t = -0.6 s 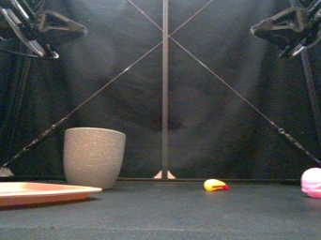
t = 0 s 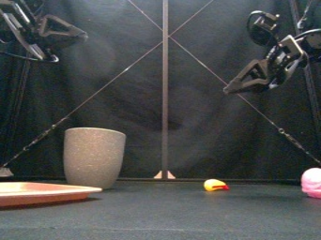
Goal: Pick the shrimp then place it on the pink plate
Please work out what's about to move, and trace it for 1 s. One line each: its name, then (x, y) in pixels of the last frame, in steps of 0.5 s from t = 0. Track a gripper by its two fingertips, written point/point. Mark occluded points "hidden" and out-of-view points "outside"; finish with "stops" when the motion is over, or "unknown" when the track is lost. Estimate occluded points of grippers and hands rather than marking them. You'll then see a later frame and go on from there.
robot's right gripper: (230, 81)/(229, 82) (222, 117)/(218, 126) (215, 166)/(208, 164)

